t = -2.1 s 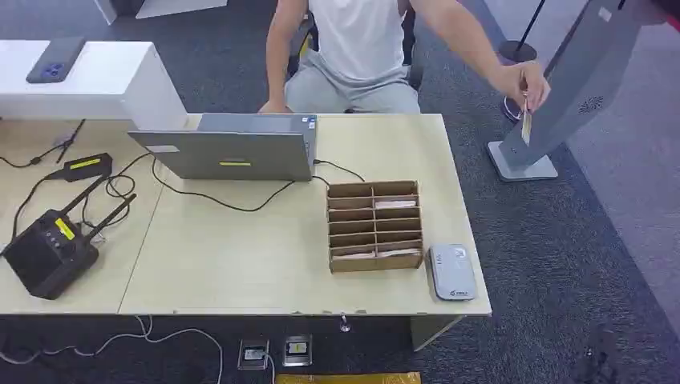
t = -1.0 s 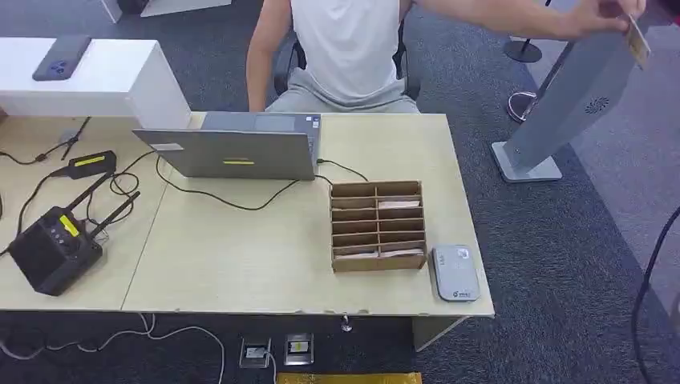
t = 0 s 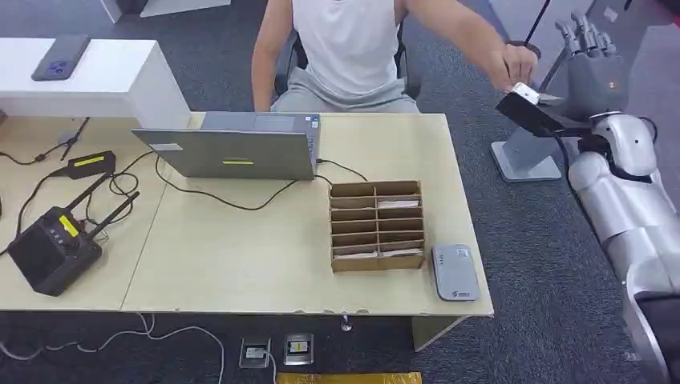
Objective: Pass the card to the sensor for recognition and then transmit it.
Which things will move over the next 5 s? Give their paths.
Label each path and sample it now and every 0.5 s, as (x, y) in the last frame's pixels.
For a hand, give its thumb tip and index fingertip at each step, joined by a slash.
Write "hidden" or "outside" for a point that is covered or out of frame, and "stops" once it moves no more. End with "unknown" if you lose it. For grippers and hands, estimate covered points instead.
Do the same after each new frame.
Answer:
yellow printed card: (541, 97) (526, 87) (514, 85) (512, 115) (509, 167) (494, 211) (481, 235) (480, 248) (479, 256) stops
robot hand: (539, 102)/(560, 23) (529, 93)/(538, 53) (520, 93)/(522, 75) (513, 122)/(513, 108) (505, 174)/(505, 162) (493, 216)/(498, 200) (480, 240)/(483, 224) (478, 252)/(483, 236) (478, 260)/(480, 244) stops
human hand on the right: (510, 88)/(524, 86) (500, 89)/(512, 85) (466, 112)/(480, 111) (423, 152)/(445, 161) (376, 144)/(385, 148) (269, 110)/(247, 106) (246, 122)/(225, 124) (245, 122)/(224, 123) (248, 106)/(234, 109) (281, 97)/(279, 101) (402, 135)/(415, 138)

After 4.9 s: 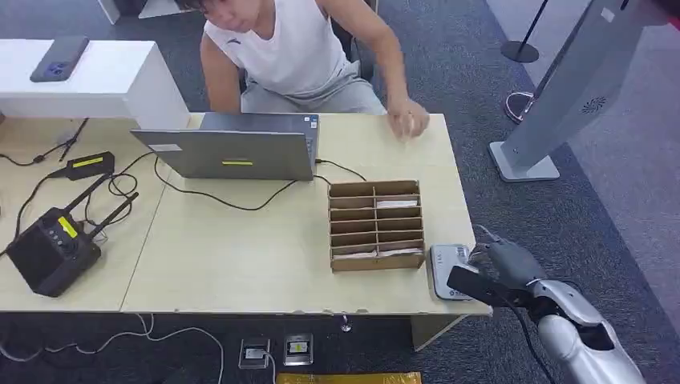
yellow printed card: (476, 258) (478, 248) (525, 120) (502, 119) (480, 119) (425, 142) (405, 146) stops
robot hand: (475, 263)/(476, 248) (475, 255)/(479, 240) (529, 125)/(530, 108) (508, 127)/(510, 109) (487, 128)/(490, 109) (467, 151)/(477, 93) (446, 147)/(477, 79) (435, 167)/(463, 93) (424, 209)/(445, 136) (416, 245)/(429, 175) (418, 261)/(423, 194)
human hand on the right: (396, 135)/(407, 138) (424, 138)/(446, 140) (429, 139)/(446, 144) (445, 132)/(460, 132) (461, 126)/(474, 120) (424, 137)/(439, 141) (402, 141)/(427, 150) stops

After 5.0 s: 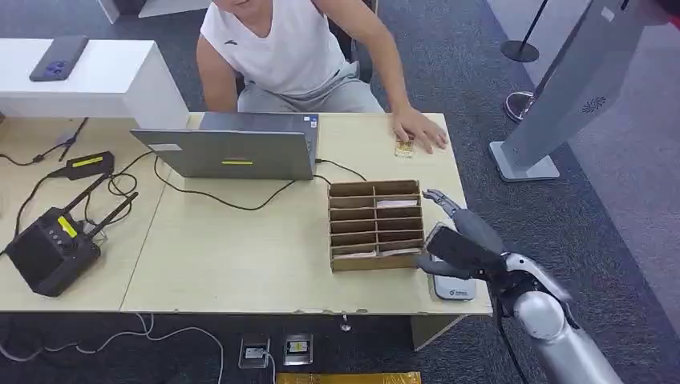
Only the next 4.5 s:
white card: (401, 254) (401, 254) (401, 254) (401, 254) (401, 254) (401, 254) (405, 254) (413, 231) (425, 182) (437, 133)
robot hand: (418, 261)/(423, 194) (415, 262)/(425, 211) (413, 260)/(428, 203) (401, 267)/(407, 208) (395, 274)/(396, 215) (398, 272)/(397, 234) (404, 264)/(400, 250) (414, 239)/(410, 225) (427, 189)/(424, 174) (441, 139)/(439, 124)
human hand on the right: (406, 141)/(429, 152) (406, 141)/(429, 152) (407, 141)/(430, 152) (407, 141)/(430, 152) (407, 141)/(430, 152) (407, 141)/(430, 152) (407, 141)/(430, 152) (411, 138)/(433, 145) (419, 130)/(439, 128) (428, 122)/(445, 112)

